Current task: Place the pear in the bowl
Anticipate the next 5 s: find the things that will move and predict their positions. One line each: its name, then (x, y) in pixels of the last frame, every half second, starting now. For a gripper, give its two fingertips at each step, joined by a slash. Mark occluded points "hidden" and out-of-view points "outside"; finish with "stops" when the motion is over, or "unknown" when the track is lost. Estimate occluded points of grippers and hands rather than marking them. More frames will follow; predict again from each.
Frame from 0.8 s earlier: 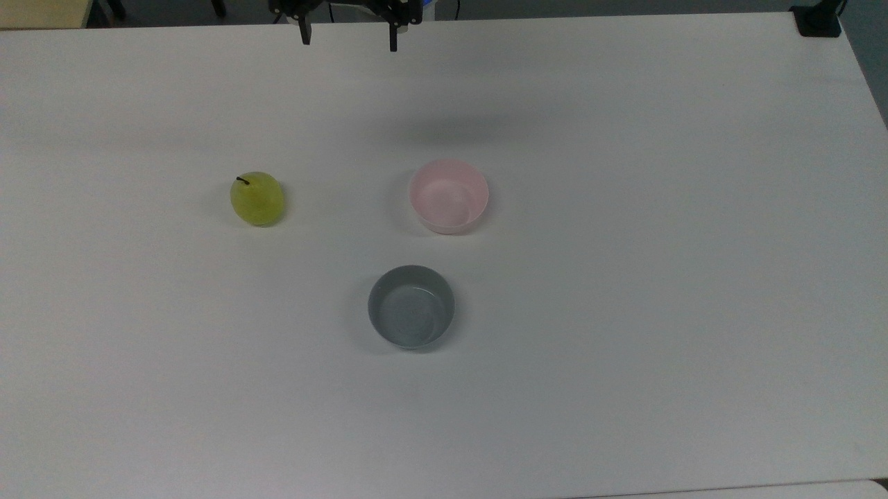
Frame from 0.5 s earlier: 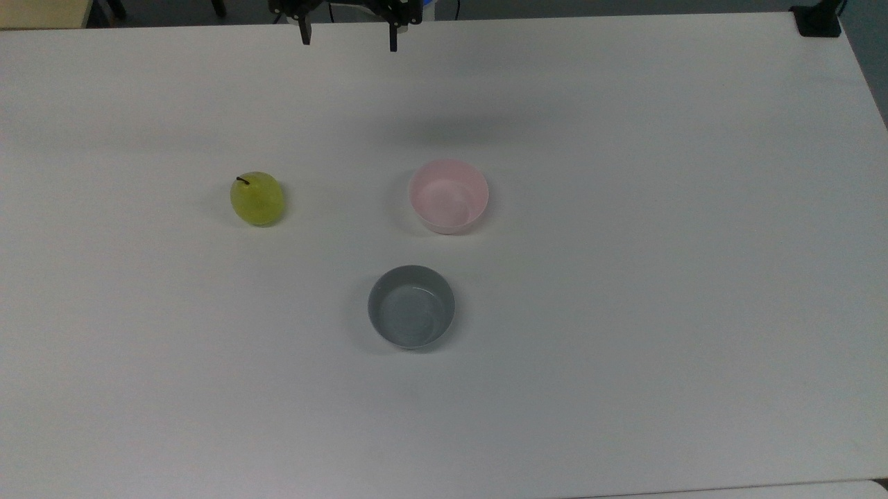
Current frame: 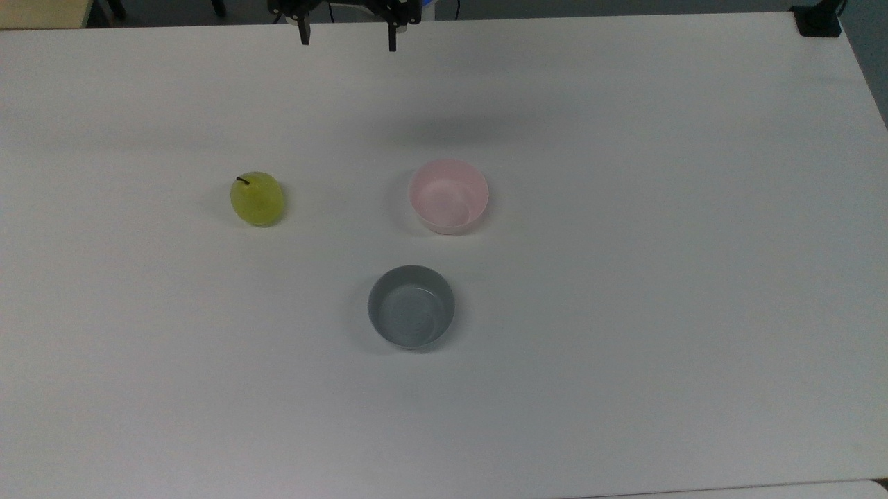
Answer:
green pear: (258, 200) (258, 200) (258, 200) (258, 200) (258, 200) (258, 200) (259, 200) (253, 187) (228, 136) (282, 131) (382, 140)
gripper: (308, 42)/(386, 52) (236, 34)/(313, 44) (179, 50)/(254, 59) (202, 123)/(268, 129) (220, 178)/(281, 182) (227, 191)/(286, 195) (234, 195)/(280, 197) (228, 189)/(275, 191) (198, 126)/(252, 130) (244, 123)/(300, 123) (349, 140)/(403, 136)

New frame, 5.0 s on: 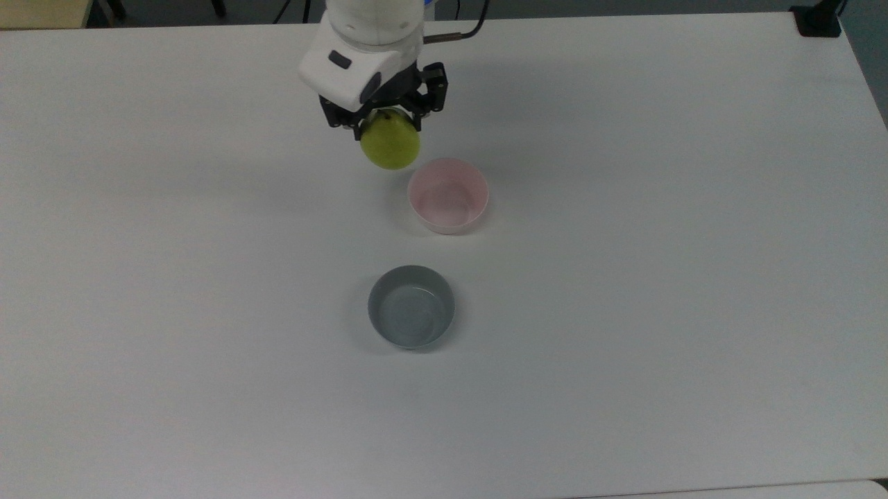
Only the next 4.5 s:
green pear: (390, 140) (445, 146) (446, 171) (447, 186) (448, 186) (448, 190) (445, 197) stops
gripper: (357, 141)/(411, 136) (414, 151)/(466, 145) (419, 191)/(466, 185) (420, 195)/(466, 189) (422, 196)/(468, 191) (418, 196)/(475, 191) (415, 193)/(476, 189) (368, 133)/(438, 136) (298, 66)/(376, 70) (282, 51)/(361, 57)

